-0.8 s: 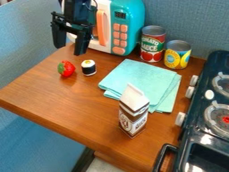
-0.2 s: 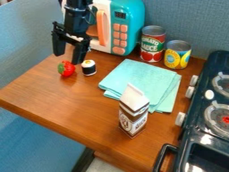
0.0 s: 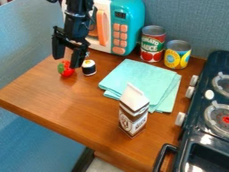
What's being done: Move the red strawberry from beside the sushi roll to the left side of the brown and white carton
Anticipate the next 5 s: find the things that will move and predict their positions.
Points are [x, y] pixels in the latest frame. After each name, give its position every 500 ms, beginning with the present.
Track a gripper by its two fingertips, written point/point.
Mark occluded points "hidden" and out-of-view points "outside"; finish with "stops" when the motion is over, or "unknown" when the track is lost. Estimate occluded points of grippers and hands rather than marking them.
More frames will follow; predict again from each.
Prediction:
red toy strawberry: [67, 69] [67, 69] [67, 69] [67, 69] [67, 69] [67, 68] [62, 58] [66, 69] [82, 98] [92, 111] [93, 113]
black robot gripper: [58, 58]/[75, 68] [52, 55]/[67, 64] [53, 56]/[68, 64] [54, 60]/[68, 67] [54, 66]/[68, 74] [55, 70]/[69, 76] [49, 62]/[64, 68] [54, 73]/[68, 81] [69, 100]/[82, 111] [78, 113]/[91, 125] [79, 113]/[93, 127]

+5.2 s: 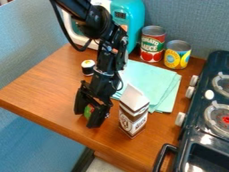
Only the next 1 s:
black robot gripper: [79, 113]/[93, 127] [76, 103]/[91, 116] [65, 80]/[81, 90]

